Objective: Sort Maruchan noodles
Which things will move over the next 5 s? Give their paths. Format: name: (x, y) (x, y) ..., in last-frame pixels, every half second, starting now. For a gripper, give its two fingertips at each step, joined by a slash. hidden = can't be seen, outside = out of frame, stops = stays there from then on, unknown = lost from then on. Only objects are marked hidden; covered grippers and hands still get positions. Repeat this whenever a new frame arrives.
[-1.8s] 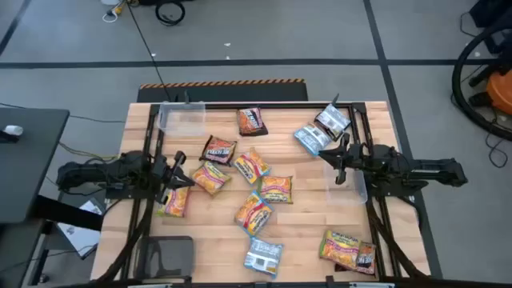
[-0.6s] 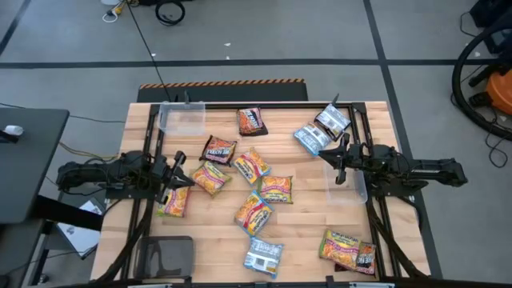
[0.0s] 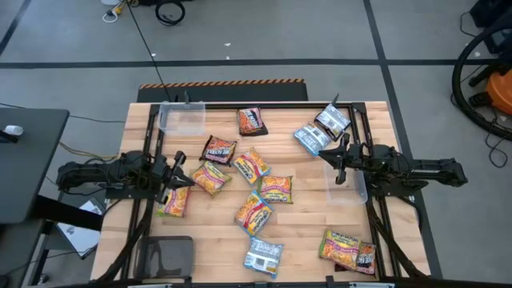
blue Maruchan noodle packet: (251, 166) (251, 166) (251, 166) (251, 166) (251, 166) (251, 166) (251, 166) (253, 167) (274, 162) (322, 163) (339, 180)
robot's right gripper: (318, 153)/(319, 151) (318, 153)/(319, 151) (324, 145)/(324, 143) (308, 156)/(308, 153) (268, 165)/(269, 162) (261, 190)/(262, 185) (258, 183)/(257, 175) (258, 176)/(258, 171) (274, 168)/(274, 168) (324, 164)/(324, 164) (354, 182)/(355, 181)

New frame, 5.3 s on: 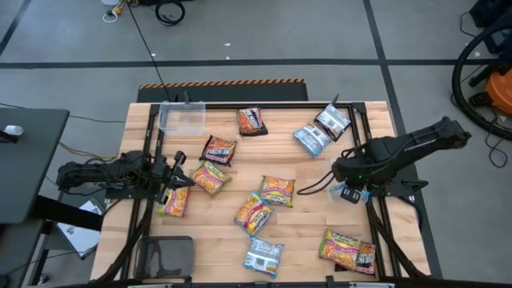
blue Maruchan noodle packet: (312, 138) (312, 138) (312, 138) (312, 138) (312, 138) (312, 138) (312, 138) (308, 136) (299, 129) stops
robot's left gripper: (195, 183)/(194, 185) (195, 183)/(194, 185) (192, 177)/(191, 179) (176, 160)/(175, 161) (176, 160)/(175, 161) (177, 159)/(175, 160) (177, 158)/(176, 159) (177, 153)/(176, 154) stops
robot's right gripper: (351, 189)/(351, 189) (351, 200)/(351, 199) (349, 199)/(349, 196) (349, 199)/(349, 194) (347, 196)/(348, 190) (318, 158)/(321, 154) (318, 150)/(325, 144) (308, 150)/(315, 145) (297, 146)/(298, 137) (301, 145)/(303, 137) (298, 143)/(300, 135)

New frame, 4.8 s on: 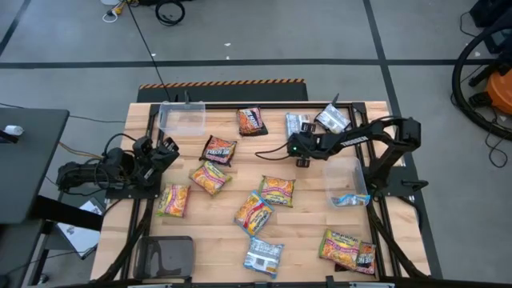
blue Maruchan noodle packet: (298, 127) (298, 124) (300, 123) (303, 130) (307, 145) (310, 156) (308, 154) (307, 153) (303, 149) (299, 145) (295, 142)
robot's right gripper: (298, 145)/(300, 137) (298, 138)/(300, 130) (299, 131)/(299, 129) (310, 128)/(310, 128) (335, 141)/(335, 141) (338, 136)/(338, 134) (316, 160)/(317, 154) (307, 163)/(308, 157) (297, 149)/(298, 143) (305, 160)/(305, 152) (302, 163)/(302, 148)

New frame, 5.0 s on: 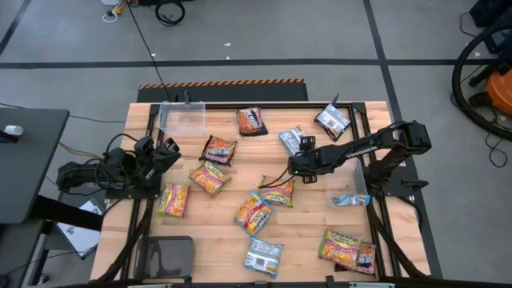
blue Maruchan noodle packet: (295, 142) (295, 142) (292, 143) (287, 145) (313, 156) (338, 168) (348, 180) (347, 183) (347, 185) (347, 188) (347, 190)
robot's left gripper: (181, 154)/(180, 155) (181, 154)/(180, 155) (181, 154)/(180, 155) (181, 154)/(180, 155) (181, 154)/(180, 155) (181, 154)/(180, 155) (181, 154)/(180, 155) (181, 154)/(180, 155) (194, 162)/(194, 163) (200, 167)/(200, 169) (200, 167)/(200, 168)
robot's right gripper: (302, 163)/(302, 148) (307, 158)/(306, 145) (303, 154)/(303, 145) (292, 148)/(292, 148) (305, 148)/(305, 147) (342, 166)/(342, 166) (354, 178)/(354, 178) (348, 180)/(348, 180) (348, 182)/(349, 180) (350, 186)/(349, 180) (339, 190)/(338, 180)

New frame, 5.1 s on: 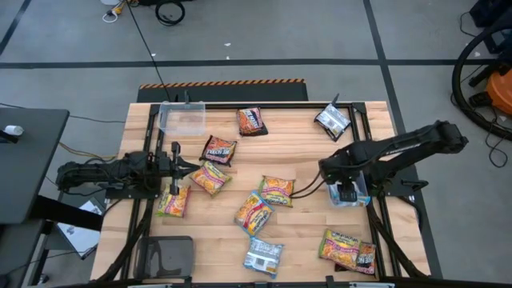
blue Maruchan noodle packet: (350, 200) (350, 200) (350, 200) (349, 206) (350, 210) stops
blue Maruchan noodle packet: (346, 190) (347, 191) (347, 191) (344, 194) (349, 199) (351, 201) (349, 200) (348, 199) (350, 199) (353, 199) (347, 178)
clear plastic container: (345, 183) (346, 184) (346, 184) (344, 188) (345, 193) (346, 195) stops
robot's right gripper: (342, 191)/(341, 182) (343, 197)/(341, 188) (339, 194)/(340, 188) (340, 194)/(340, 194) (354, 201)/(354, 201) (350, 200)/(350, 200) (343, 193)/(344, 190) (341, 187)/(342, 185) (346, 190)/(346, 190) (359, 191)/(359, 191) (347, 173)/(347, 173)

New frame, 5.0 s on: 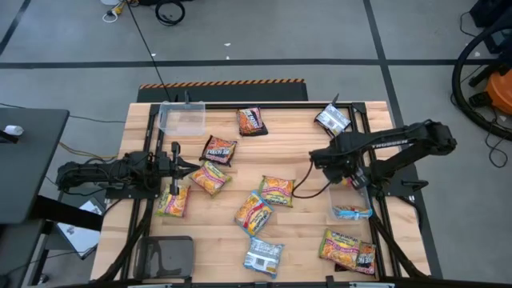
blue Maruchan noodle packet: (263, 257) (263, 257) (263, 257) (263, 257) (263, 257) (263, 257) (263, 257) (262, 257) (260, 257) (269, 253) (284, 238)
robot's right gripper: (347, 173)/(347, 173) (336, 165)/(336, 165) (336, 164)/(334, 160) (334, 162)/(333, 156) (296, 203)/(293, 195) (284, 265)/(279, 259) (284, 261)/(279, 257) (282, 262)/(273, 256) (274, 264)/(268, 260) (278, 251)/(278, 251) (303, 217)/(303, 217)

